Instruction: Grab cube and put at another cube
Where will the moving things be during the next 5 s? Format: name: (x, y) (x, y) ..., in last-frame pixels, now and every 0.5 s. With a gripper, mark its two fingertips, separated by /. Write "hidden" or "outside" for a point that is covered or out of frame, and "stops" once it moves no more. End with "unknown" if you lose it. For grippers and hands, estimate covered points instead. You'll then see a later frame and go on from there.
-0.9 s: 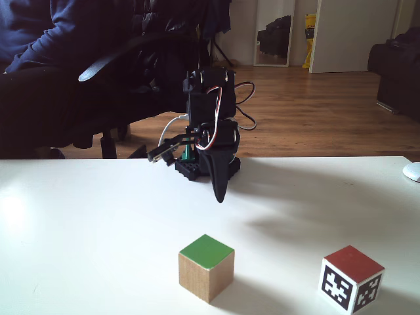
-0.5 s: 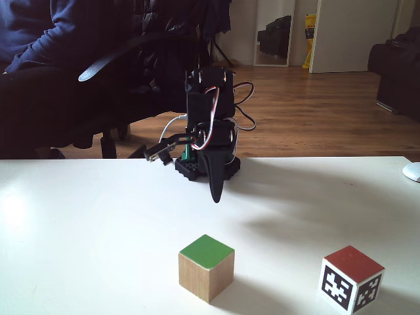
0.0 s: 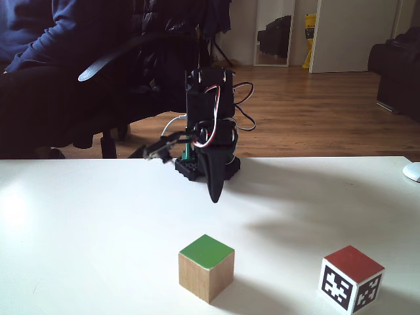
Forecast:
wooden cube with green top: (207, 268) (207, 268) (207, 268) (207, 268) (207, 268) (207, 268) (207, 268) (205, 267) (228, 250) (268, 224) (308, 219)
gripper: (216, 201)/(216, 201) (207, 182)/(211, 181) (200, 183)/(230, 187) (187, 209)/(225, 222) (189, 231)/(226, 250) (192, 238)/(230, 256) (191, 249)/(230, 268) (186, 266)/(223, 286) (186, 270)/(212, 286) (251, 230)/(282, 239) (289, 224)/(324, 230)

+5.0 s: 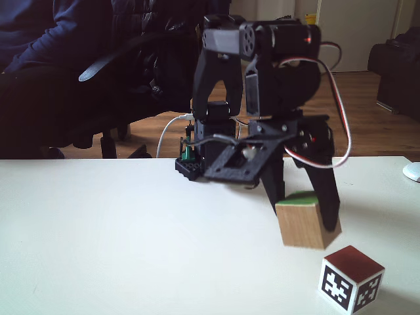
wooden cube with green top: (308, 219) (340, 226) (354, 232) (350, 238) (354, 245) stops
gripper: (289, 224)/(324, 230) (321, 230)/(358, 238) (334, 233)/(371, 242) (329, 237)/(367, 249) (330, 237)/(380, 252) (333, 173)/(391, 178) (249, 220)/(249, 220) (239, 230)/(239, 230) (239, 227)/(239, 227) (233, 203)/(233, 203) (215, 202)/(215, 202)

